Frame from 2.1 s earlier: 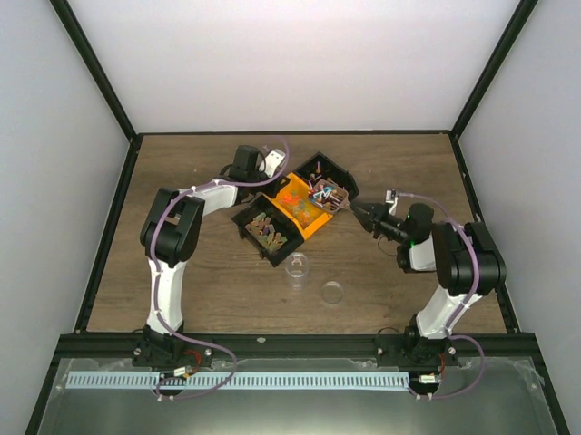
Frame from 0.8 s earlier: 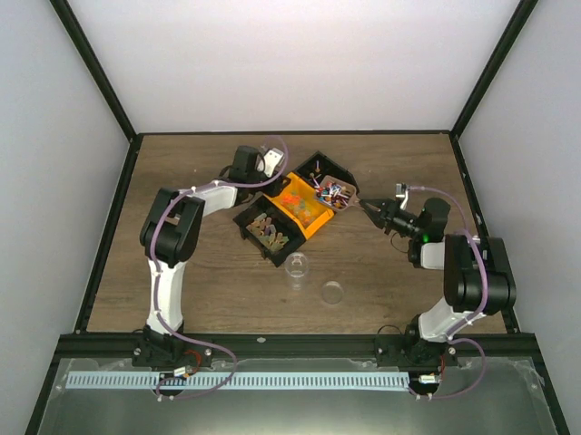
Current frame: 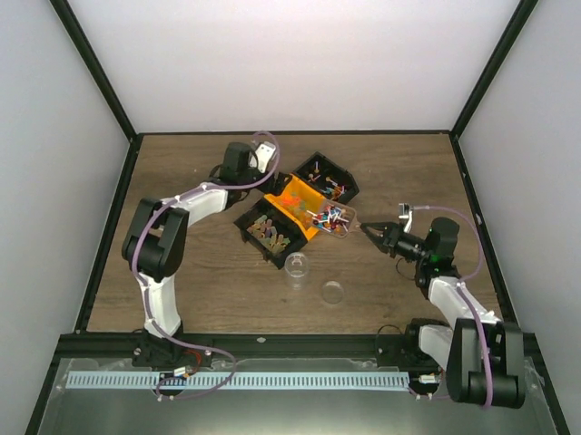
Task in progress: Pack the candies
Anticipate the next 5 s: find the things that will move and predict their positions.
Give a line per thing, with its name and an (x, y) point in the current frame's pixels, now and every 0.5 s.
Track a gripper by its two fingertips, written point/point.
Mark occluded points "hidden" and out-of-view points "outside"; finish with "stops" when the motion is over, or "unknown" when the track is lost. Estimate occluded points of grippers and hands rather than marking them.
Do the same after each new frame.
pink slotted scoop: (338, 219) (335, 231) (335, 238) (336, 235) (335, 232) (332, 236) (328, 241) (328, 243) (328, 242) (325, 243) (324, 247)
portion of lollipops: (330, 218) (328, 231) (327, 238) (327, 235) (326, 232) (322, 237) (318, 241) (317, 244) (318, 242) (315, 245) (314, 249)
robot's left gripper: (268, 164)/(292, 177) (260, 182)/(285, 191) (258, 213)/(284, 221) (255, 217)/(282, 225) (256, 215)/(283, 224) (255, 214)/(282, 222) (255, 212)/(283, 220) stops
robot's right gripper: (362, 226)/(362, 226) (362, 239)/(362, 239) (360, 246)/(361, 247) (361, 244)/(361, 245) (363, 236)/(363, 237) (355, 241)/(355, 242) (351, 244)/(352, 244) stops

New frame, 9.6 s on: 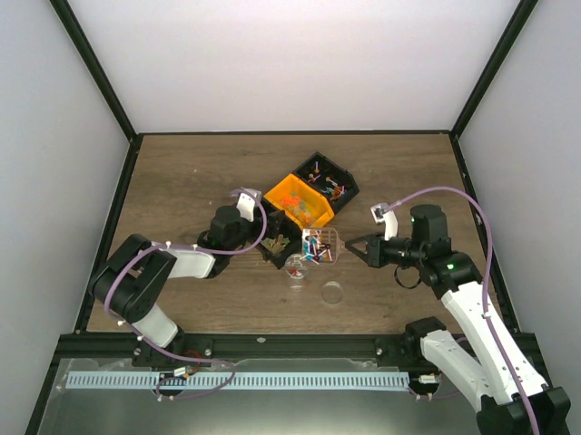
pink slotted scoop: (324, 246) (323, 247) (322, 247) (323, 247) (323, 246) (324, 244) (324, 242) (322, 244) (317, 246) (323, 226) (330, 205)
portion of lollipops: (316, 248) (314, 251) (314, 251) (314, 251) (314, 250) (307, 255) (298, 272) (296, 279) stops
robot's right gripper: (347, 244)/(348, 244) (345, 246)/(346, 245) (345, 246)/(346, 245) (344, 245)/(345, 244) (344, 245)/(345, 244) (345, 244)/(347, 243) (345, 241)/(346, 241) (344, 241)/(346, 240) (337, 245)/(339, 244) (338, 240)/(340, 240) (350, 208)/(352, 208)

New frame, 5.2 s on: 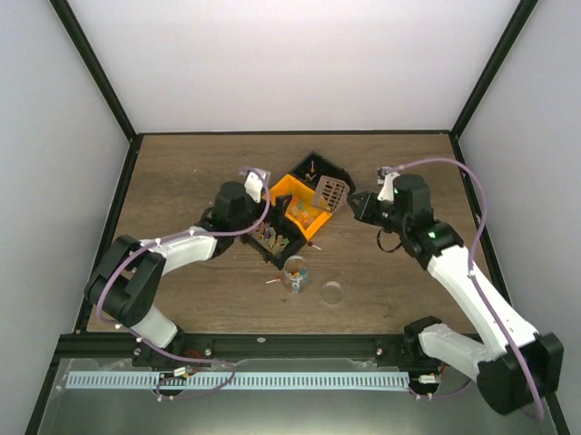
pink slotted scoop: (333, 195) (326, 197) (321, 195) (315, 194) (310, 194) (313, 202) (319, 210) (318, 210) (322, 208) (319, 203) (312, 197)
black bin of lollipops: (322, 180) (322, 180) (322, 180) (322, 180) (322, 180) (322, 180) (322, 179) (322, 177) (327, 175) (331, 174) (332, 173)
black bin of gummies: (273, 235) (273, 235) (273, 235) (273, 235) (273, 235) (274, 235) (277, 234) (281, 231) (284, 229) stops
portion of small colourful candies: (297, 208) (296, 208) (296, 208) (296, 208) (296, 208) (296, 207) (296, 204) (298, 200) (301, 197) stops
robot's left gripper: (265, 186)/(292, 197) (255, 191)/(273, 198) (254, 202)/(268, 207) (255, 201)/(266, 205) (247, 207)/(265, 214) (251, 210)/(261, 213) (253, 210)/(260, 212) (259, 208)/(262, 209) (263, 206)/(266, 207) stops
robot's right gripper: (349, 198)/(351, 199) (339, 185)/(340, 186) (333, 193)/(335, 194) (325, 194)/(327, 195) (323, 188)/(324, 189) (324, 197)/(325, 199) (327, 204)/(329, 205) (324, 201)/(326, 202) (327, 196)/(329, 197) (328, 198)/(329, 199) (319, 196)/(321, 197)

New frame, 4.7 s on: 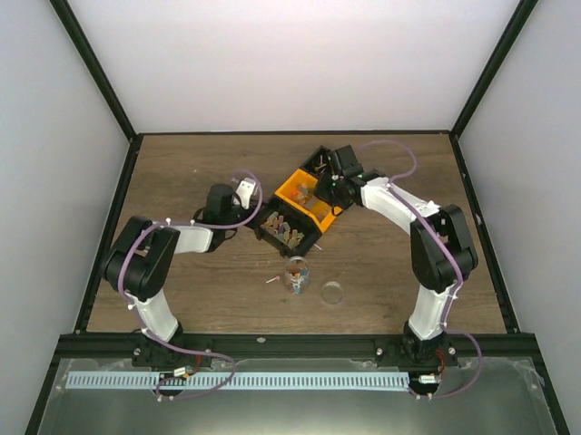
portion of small colourful candies: (302, 193) (302, 193) (302, 195) (305, 197) (305, 195) (302, 192) (304, 193) (305, 195) (311, 196) (315, 200) (317, 207)
robot's right gripper: (320, 194)/(322, 195) (320, 199)/(322, 200) (320, 200)/(321, 201) (326, 205)/(327, 206) (331, 203)/(331, 205) (331, 202)/(331, 203) (336, 201)/(337, 203) (341, 205)/(341, 206) (337, 205)/(337, 206) (342, 202)/(343, 203) (347, 211)/(347, 212)

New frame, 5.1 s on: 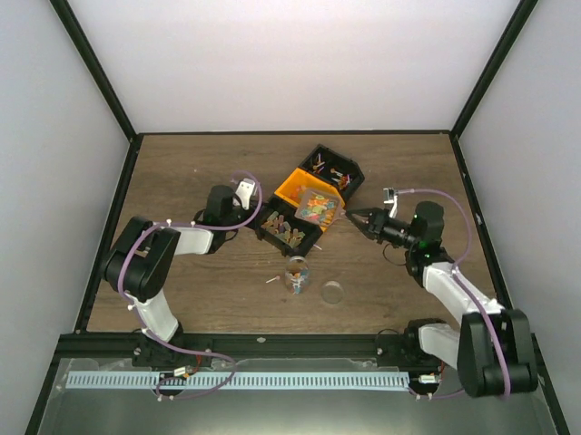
pink slotted scoop: (321, 208) (321, 233) (323, 247) (325, 247) (327, 246) (327, 246) (326, 247) (325, 249) stops
portion of small colourful candies: (317, 208) (317, 234) (318, 247) (321, 247) (322, 246) (320, 247) (316, 252) (311, 257) (303, 270) stops
robot's right gripper: (347, 213)/(348, 214) (348, 239)/(348, 240) (349, 250)/(349, 250) (351, 248)/(352, 248) (352, 250)/(353, 250) (353, 249)/(354, 248) (352, 251)/(353, 251) (348, 250)/(350, 249) stops

